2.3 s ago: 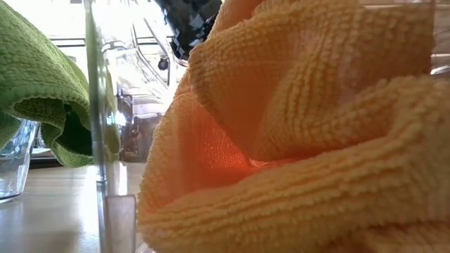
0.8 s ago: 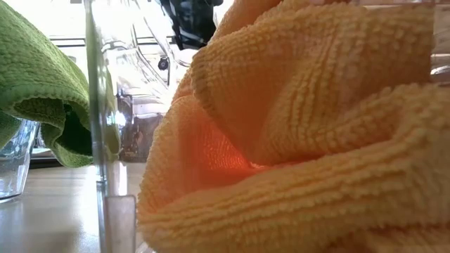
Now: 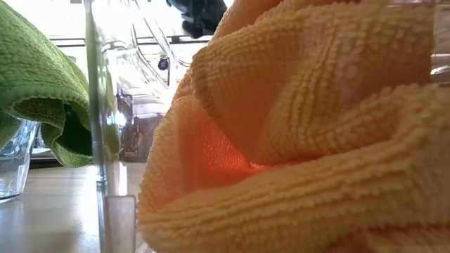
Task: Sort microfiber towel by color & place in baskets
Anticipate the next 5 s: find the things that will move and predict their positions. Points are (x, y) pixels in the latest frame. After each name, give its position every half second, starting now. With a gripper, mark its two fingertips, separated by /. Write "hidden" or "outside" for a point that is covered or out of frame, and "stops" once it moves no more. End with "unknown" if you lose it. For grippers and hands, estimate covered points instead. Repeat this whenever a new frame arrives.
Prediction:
robot gripper: (229, 77)/(250, 70) (234, 72)/(255, 65) (238, 69)/(259, 62) (242, 63)/(264, 56) (241, 62)/(262, 55) (235, 67)/(256, 60) (231, 72)/(252, 65) (226, 75)/(247, 68) (225, 77)/(246, 70) (222, 80)/(243, 73) (222, 80)/(243, 73)

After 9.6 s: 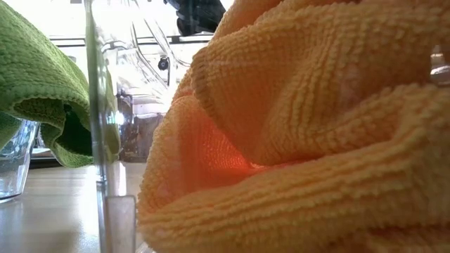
robot gripper: (224, 77)/(245, 70) (214, 70)/(236, 63) (192, 58)/(202, 50) (181, 54)/(187, 46) (179, 56)/(183, 49) (176, 58)/(179, 51) (176, 58)/(179, 51) (176, 58)/(179, 51) outside outside outside

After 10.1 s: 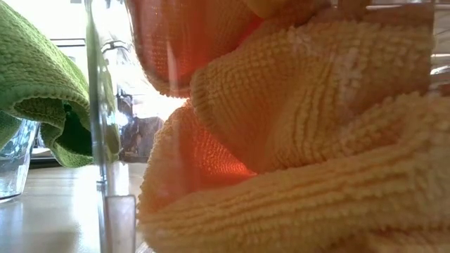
green microfiber towel: hidden hidden hidden hidden hidden hidden hidden hidden hidden (193, 105) (124, 62)

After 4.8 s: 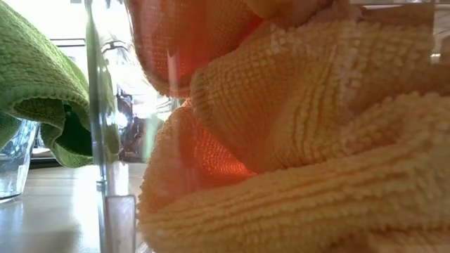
green microfiber towel: (172, 95) (68, 28) (34, 20) (32, 22) stops

